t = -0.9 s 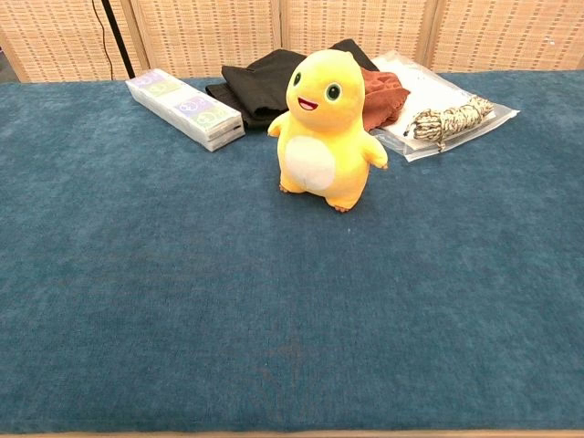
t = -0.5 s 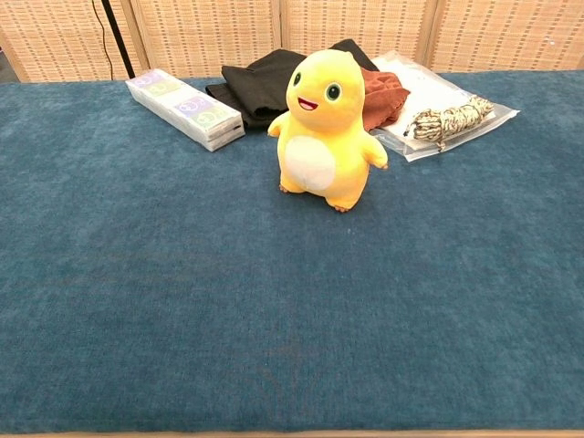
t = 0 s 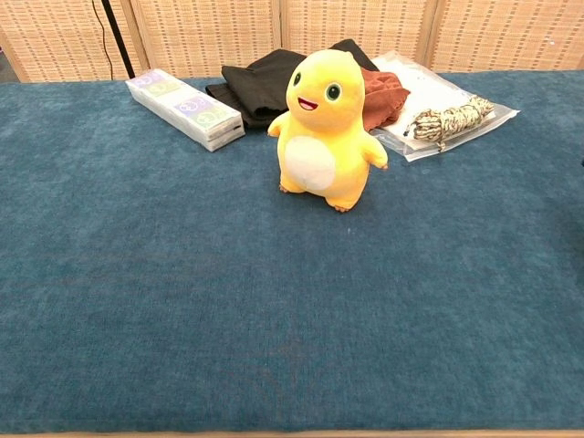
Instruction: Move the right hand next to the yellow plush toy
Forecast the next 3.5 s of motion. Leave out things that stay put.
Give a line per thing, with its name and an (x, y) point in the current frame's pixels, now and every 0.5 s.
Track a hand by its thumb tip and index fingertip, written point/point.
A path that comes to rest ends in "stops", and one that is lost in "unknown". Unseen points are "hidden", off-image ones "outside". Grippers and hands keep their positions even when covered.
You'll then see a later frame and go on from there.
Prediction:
black and silver robot hand: outside (477, 196)/(471, 166) (430, 181)/(429, 154) (393, 180)/(400, 148) (368, 179)/(382, 150) (358, 167)/(374, 146) (372, 161)/(380, 145) (371, 162)/(379, 145)

